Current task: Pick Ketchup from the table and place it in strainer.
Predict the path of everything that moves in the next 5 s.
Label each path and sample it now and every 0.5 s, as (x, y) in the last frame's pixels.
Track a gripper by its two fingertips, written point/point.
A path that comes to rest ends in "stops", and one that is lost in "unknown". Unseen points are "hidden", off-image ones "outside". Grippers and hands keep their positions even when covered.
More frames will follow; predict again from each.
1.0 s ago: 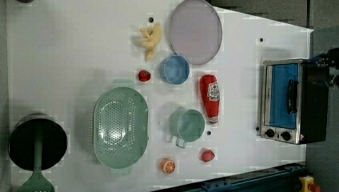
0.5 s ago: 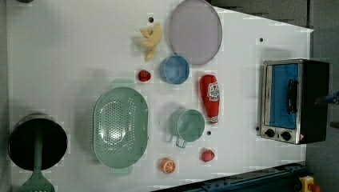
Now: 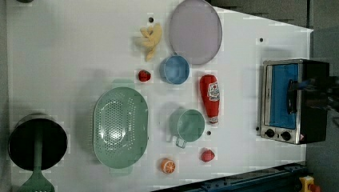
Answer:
red plush ketchup bottle: (210, 97) (210, 97) (210, 97) (210, 96) (211, 95) (213, 94) (235, 95) (249, 92) (204, 107) (158, 123) (133, 125)
black robot gripper: (289, 87)/(299, 85) (238, 102)/(247, 101) (226, 100)/(236, 101) (213, 99)/(222, 100) (209, 101)/(219, 102) (206, 102)/(216, 103) (228, 104)/(238, 105) (240, 102)/(252, 105) (195, 118)/(207, 123) (148, 133)/(159, 138) (122, 134)/(134, 136)

